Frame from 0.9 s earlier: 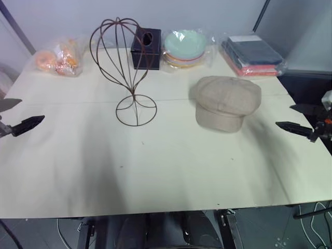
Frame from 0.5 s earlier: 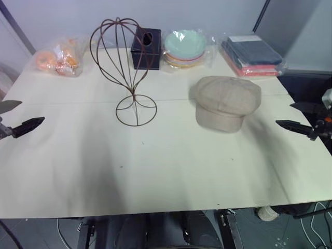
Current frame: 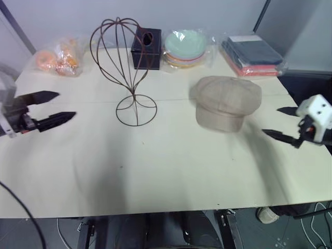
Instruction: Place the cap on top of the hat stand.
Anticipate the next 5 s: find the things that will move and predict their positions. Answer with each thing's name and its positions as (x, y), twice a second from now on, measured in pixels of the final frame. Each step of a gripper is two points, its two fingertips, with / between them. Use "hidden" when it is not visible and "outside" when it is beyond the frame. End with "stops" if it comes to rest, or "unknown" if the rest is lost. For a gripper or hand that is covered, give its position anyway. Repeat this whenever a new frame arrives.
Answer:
beige cap: (227, 103) (226, 102) (225, 100) (224, 81) (125, 22) (123, 34) (122, 47) (121, 57) (126, 56) (131, 49) (106, 51)
wire hat stand: (126, 71) (126, 71) (126, 71) (126, 71) (126, 71) (126, 71) (126, 71) (126, 71) (130, 71) (132, 70) (120, 66)
left gripper: (60, 94)/(76, 113) (98, 105)/(109, 126) (129, 113)/(135, 136) (109, 101)/(121, 122) (73, 88)/(91, 105) (93, 87)/(108, 111) (114, 87)/(125, 116) (134, 81)/(143, 113) (148, 86)/(151, 103) (144, 74)/(144, 83) (100, 81)/(97, 91)
right gripper: (276, 109)/(261, 130) (244, 108)/(235, 123) (214, 110)/(213, 115) (220, 87)/(220, 92) (148, 38)/(150, 45) (175, 55)/(173, 70) (202, 71)/(197, 94) (228, 79)/(224, 107) (226, 81)/(223, 107) (222, 83)/(219, 108) (214, 88)/(212, 112)

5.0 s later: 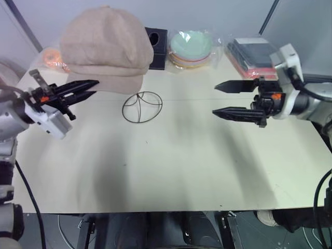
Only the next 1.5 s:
beige cap: (106, 51) (121, 57) (125, 61) (121, 62)
wire hat stand: (120, 66) (128, 70) (130, 71) (126, 72)
left gripper: (100, 81)/(97, 91) (113, 83)/(112, 101) (107, 96)/(114, 124) (65, 96)/(85, 118)
right gripper: (214, 88)/(212, 112) (213, 86)/(211, 111) (213, 86)/(211, 110) (215, 81)/(214, 104)

